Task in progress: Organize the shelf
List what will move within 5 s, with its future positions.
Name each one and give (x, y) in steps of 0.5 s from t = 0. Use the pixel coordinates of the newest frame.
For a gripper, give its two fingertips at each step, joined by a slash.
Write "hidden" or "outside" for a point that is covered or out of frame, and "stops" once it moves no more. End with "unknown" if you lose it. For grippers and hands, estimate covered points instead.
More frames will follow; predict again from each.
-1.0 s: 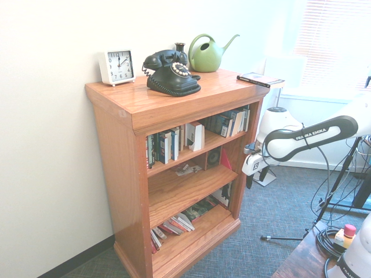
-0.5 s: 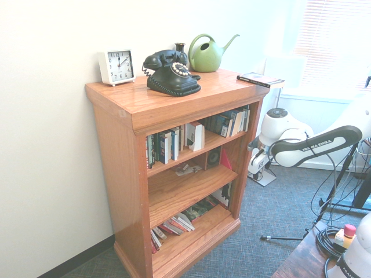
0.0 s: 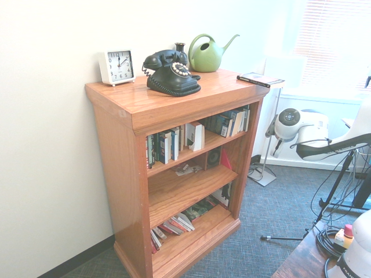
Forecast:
thin dark book: (261, 80) (261, 80) (261, 80) (261, 80) (261, 80) (261, 80) (261, 79) (268, 75) (278, 89) (262, 123) (239, 135)
gripper: (274, 156)/(277, 151) (282, 121)/(285, 110) (278, 99)/(281, 84) (274, 94)/(276, 80) (269, 90)/(271, 76) (268, 85)/(269, 79) (269, 82)/(270, 79) (275, 80)/(277, 77) (284, 96)/(285, 92) (267, 128)/(268, 125) (243, 138)/(246, 136)

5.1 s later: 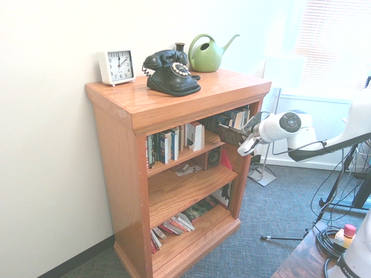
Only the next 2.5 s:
thin dark book: (235, 137) (223, 136) (216, 134) (209, 132) stops
gripper: (239, 140)/(241, 138) (225, 138)/(228, 136) (217, 136)/(220, 134) (209, 134)/(212, 131) (207, 135)/(212, 131) (204, 136)/(215, 129)

